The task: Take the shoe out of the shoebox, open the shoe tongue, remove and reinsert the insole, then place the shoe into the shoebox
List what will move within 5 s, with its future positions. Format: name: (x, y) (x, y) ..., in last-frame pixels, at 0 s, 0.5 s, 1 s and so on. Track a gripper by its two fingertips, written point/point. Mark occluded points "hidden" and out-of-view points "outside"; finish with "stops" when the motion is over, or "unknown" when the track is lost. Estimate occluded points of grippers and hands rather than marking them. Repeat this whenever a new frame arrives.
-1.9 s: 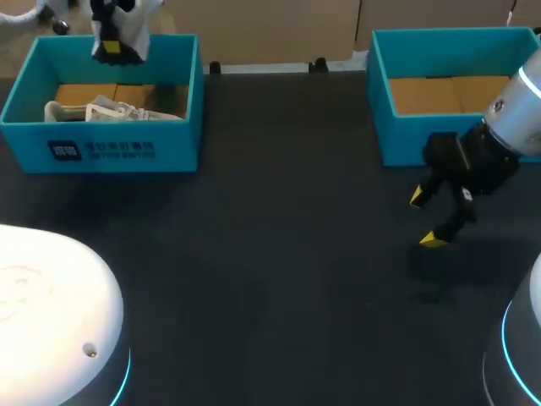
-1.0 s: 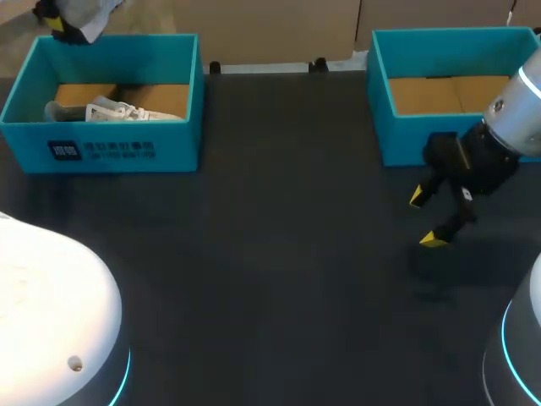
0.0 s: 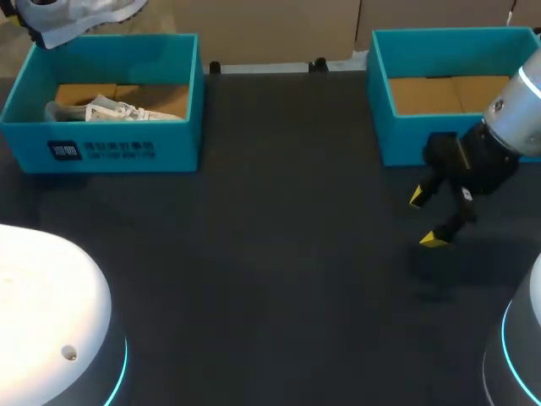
beige and white sneaker: (80, 8) (83, 20) (85, 32) (92, 42) (101, 52) (110, 61) (116, 69) (121, 75) (124, 79) stops
robot's left gripper: (26, 21)/(19, 23) (19, 21)/(11, 22) (21, 34)/(14, 33) (29, 41)/(21, 40) (36, 48)/(28, 47) (47, 60)/(40, 59) (53, 72)/(45, 71) (60, 75)/(53, 74) (63, 79)/(57, 78) (66, 83)/(60, 82) (68, 85)/(60, 84)

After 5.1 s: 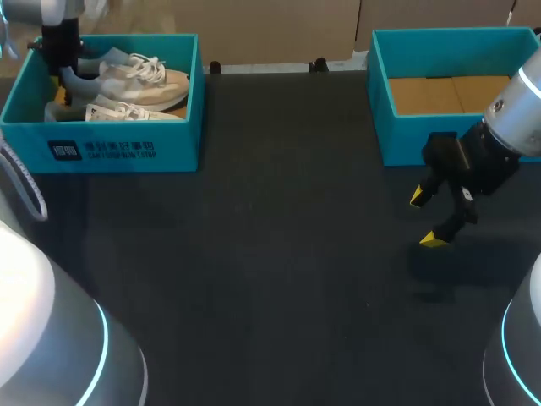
robot's left gripper: (68, 84)/(60, 83) (79, 81)/(50, 79) (84, 63)/(45, 62) (69, 62)/(28, 61) (65, 76)/(23, 74) (57, 97)/(14, 94) (63, 107)/(20, 105) (68, 113)/(26, 112) (70, 120)/(30, 120) (74, 127)/(35, 127) (69, 129)/(38, 130)

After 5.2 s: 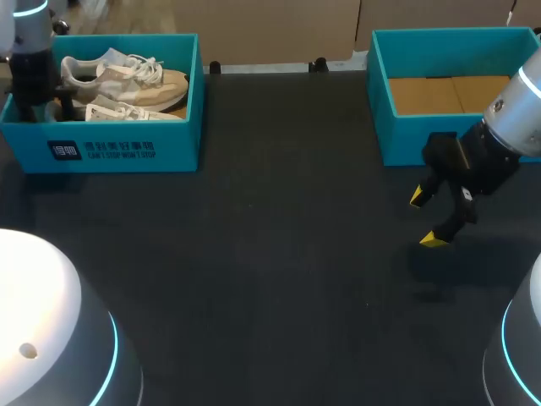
white sneaker with black logo: (114, 124) (113, 122) (112, 120) (104, 102) (95, 79) (86, 54) (105, 52) (141, 101) (179, 151) (196, 171) (217, 202)
robot's left gripper: (67, 130)/(38, 130) (63, 136)/(45, 135) (53, 134)/(45, 133) (42, 114)/(34, 113) (28, 84)/(19, 83) (14, 58)/(4, 58) (29, 61)/(18, 60) (61, 112)/(50, 112) (97, 158)/(86, 156) (118, 177)/(107, 175) (134, 203)/(123, 201)

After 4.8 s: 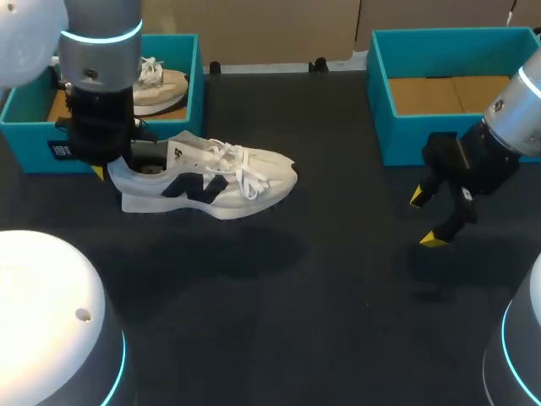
white sneaker with black logo: (201, 177) (240, 239) (277, 270) (297, 278) (307, 282) (312, 283) (314, 281) (317, 278) stops
robot's left gripper: (118, 179)/(108, 177) (159, 235)/(149, 233) (194, 259)/(184, 257) (216, 270)/(207, 268) (225, 275)/(216, 274) (234, 276)/(225, 275) (241, 274)/(232, 272) (244, 275)/(229, 272) (265, 271)/(219, 267) (252, 239)/(202, 250) (230, 224)/(183, 246)

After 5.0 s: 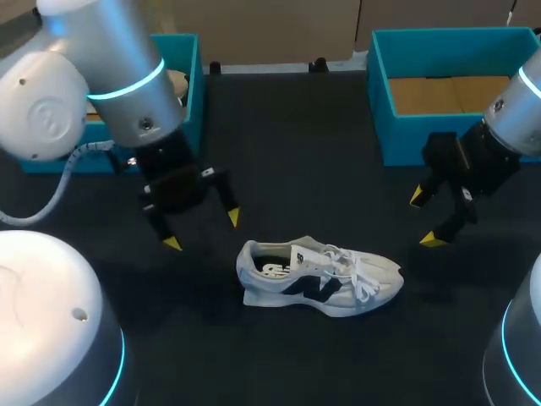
robot's left gripper: (230, 224)/(183, 246) (196, 219)/(155, 250) (177, 223)/(149, 262) (172, 236)/(152, 275) (173, 243)/(153, 280) (170, 244)/(156, 282) (166, 255)/(156, 294) (188, 259)/(182, 297) (196, 260)/(189, 297) (224, 259)/(219, 297) (236, 255)/(233, 292)

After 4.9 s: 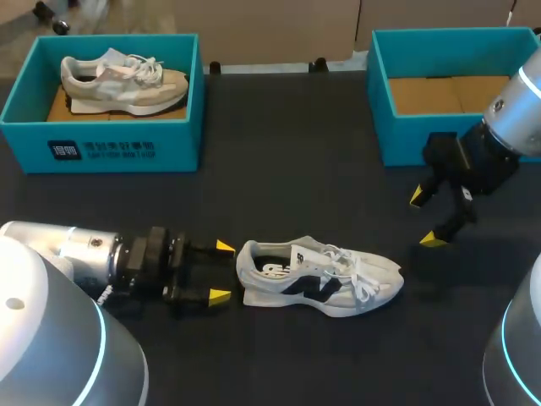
robot's left gripper: (234, 256)/(230, 293) (241, 254)/(238, 290) (246, 255)/(243, 292) (254, 257)/(249, 294) (259, 257)/(255, 294) (263, 255)/(260, 292) (265, 256)/(261, 293) (268, 257)/(265, 294) (270, 258)/(266, 295) (272, 258)/(269, 295) (274, 260)/(271, 294)

